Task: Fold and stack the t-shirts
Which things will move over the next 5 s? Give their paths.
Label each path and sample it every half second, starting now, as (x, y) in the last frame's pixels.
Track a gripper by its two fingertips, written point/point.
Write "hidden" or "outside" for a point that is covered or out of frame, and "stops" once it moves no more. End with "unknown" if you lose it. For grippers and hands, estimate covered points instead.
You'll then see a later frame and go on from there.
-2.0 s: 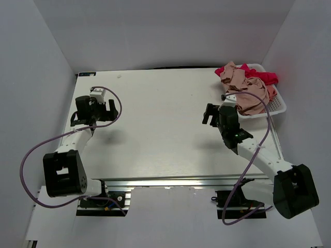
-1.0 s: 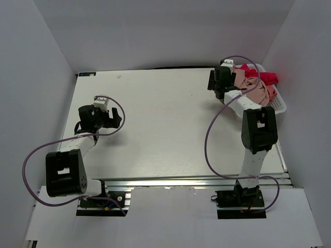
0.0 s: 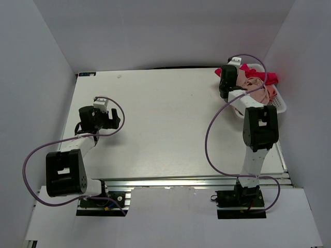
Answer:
dusty pink t-shirt: (245, 89) (243, 87) (224, 91) (203, 99) (182, 106) (181, 110) (180, 115) (180, 117) (181, 119) stops
robot's left gripper: (105, 117)/(119, 119) (105, 118)/(119, 120) (104, 116)/(119, 118) (116, 107)/(130, 110) (134, 97)/(147, 102) (135, 91)/(149, 97) (141, 92)/(154, 97) (144, 91)/(156, 96) (139, 101)/(151, 107) (137, 120)/(149, 126) (142, 117)/(154, 122)
robot's right gripper: (229, 82)/(229, 82) (222, 63)/(222, 63) (199, 55)/(199, 55) (180, 37)/(180, 37) (179, 39)/(179, 39) (185, 39)/(185, 39) (180, 48)/(180, 48) (178, 55)/(178, 55) (178, 57)/(182, 56) (197, 84)/(213, 84) (202, 106)/(216, 108)

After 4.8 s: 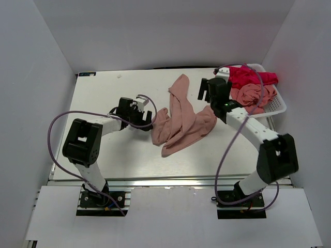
dusty pink t-shirt: (182, 120) (182, 120) (182, 120) (182, 120) (186, 113) (198, 93) (197, 91) (196, 117) (196, 121) stops
robot's left gripper: (141, 122)/(152, 127) (143, 115)/(154, 120) (143, 112)/(155, 117) (142, 111)/(154, 115) (136, 110)/(148, 113) (133, 107)/(145, 111) (135, 100)/(148, 104) (141, 106)/(153, 111) (144, 119)/(155, 127) (141, 130)/(150, 140) (147, 135)/(154, 145)
robot's right gripper: (203, 92)/(219, 94) (203, 109)/(217, 111) (212, 106)/(225, 109) (210, 107)/(210, 107) (218, 80)/(218, 80) (228, 27)/(228, 27) (208, 35)/(208, 35) (216, 43)/(216, 43) (216, 36)/(216, 36) (215, 35)/(215, 35) (220, 41)/(220, 41)

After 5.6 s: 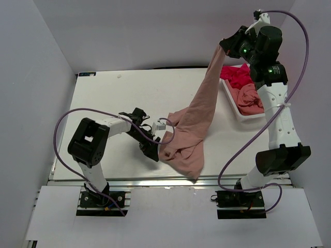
dusty pink t-shirt: (193, 123) (193, 123) (193, 123) (193, 123) (193, 123) (191, 123) (180, 115) (168, 102) (181, 104) (192, 108) (191, 110)
robot's left gripper: (155, 154)/(158, 161) (158, 158)/(162, 163) (158, 139)/(165, 146) (159, 142)/(163, 148) (163, 150)/(165, 153) (158, 148)/(158, 148) (120, 109)/(120, 109) (100, 83)/(100, 83) (78, 36)/(78, 36) (120, 117)/(127, 118) (128, 112)/(138, 115)
robot's right gripper: (221, 42)/(221, 42) (220, 43)/(220, 43) (221, 42)/(221, 42) (226, 40)/(226, 40) (226, 41)/(226, 41) (226, 44)/(226, 44) (229, 51)/(229, 51) (233, 48)/(233, 48) (237, 41)/(237, 41) (233, 48)/(233, 48) (227, 55)/(227, 55)

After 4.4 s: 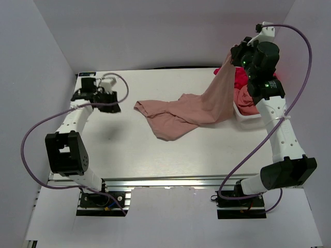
dusty pink t-shirt: (192, 107) (191, 109) (190, 110) (189, 111) (191, 111) (184, 110) (153, 104) (145, 99) (138, 91) (137, 99) (138, 100)
robot's left gripper: (114, 109)/(120, 110) (124, 109)/(134, 112) (149, 130)/(158, 136) (151, 130)/(159, 137) (161, 131)/(161, 132) (158, 112)/(158, 112) (146, 67)/(146, 67) (135, 53)/(135, 53) (120, 35)/(120, 35) (125, 41)/(125, 41) (129, 47)/(129, 47)
robot's right gripper: (233, 48)/(233, 48) (228, 54)/(228, 54) (223, 57)/(223, 57) (220, 58)/(220, 58) (217, 58)/(219, 58) (203, 65)/(218, 65) (162, 113)/(176, 108) (163, 125)/(178, 119) (163, 129)/(177, 124) (159, 128)/(174, 123) (151, 140)/(164, 132)

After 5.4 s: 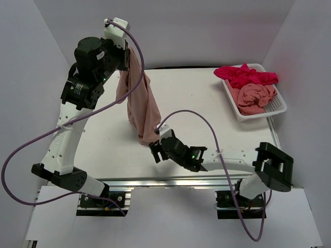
dusty pink t-shirt: (139, 100) (139, 101) (138, 102) (138, 102) (138, 102) (139, 103) (139, 105) (142, 110) (148, 109) (145, 122) (157, 128)
robot's left gripper: (129, 49)/(129, 49) (131, 54)/(131, 54) (131, 54)/(131, 54) (131, 55)/(131, 55) (131, 57)/(131, 57) (131, 58)/(131, 58) (131, 58)/(131, 58) (124, 70)/(124, 70) (98, 61)/(98, 61) (50, 71)/(50, 71) (118, 87)/(118, 87)
robot's right gripper: (152, 151)/(164, 143) (140, 148)/(151, 139) (139, 142)/(148, 136) (147, 136)/(148, 136) (140, 137)/(151, 130) (139, 139)/(148, 132) (147, 134)/(147, 134) (167, 102)/(167, 102) (200, 91)/(200, 91) (234, 85)/(234, 85) (209, 75)/(209, 75)

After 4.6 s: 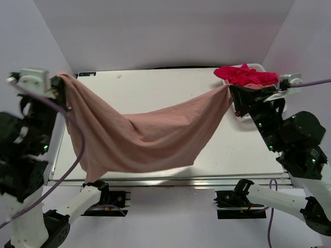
dusty pink t-shirt: (142, 132) (163, 126) (157, 122) (152, 119) (152, 119) (152, 119) (152, 119) (152, 119) (152, 119) (152, 119) (154, 123)
robot's left gripper: (64, 73)/(64, 73) (120, 86)/(120, 86) (99, 75)/(111, 76) (90, 71)/(109, 72) (101, 102)/(118, 108) (104, 106)/(120, 112) (104, 100)/(120, 106) (104, 99)/(121, 104) (103, 95)/(120, 101) (102, 96)/(119, 101) (100, 93)/(117, 98)
robot's right gripper: (229, 84)/(229, 84) (215, 75)/(215, 75) (200, 77)/(216, 78) (197, 85)/(214, 86) (195, 106)/(211, 107) (196, 116)/(210, 118) (201, 124)/(213, 128) (204, 127)/(213, 131) (204, 128)/(213, 132) (208, 127)/(208, 127) (213, 131)/(213, 131)

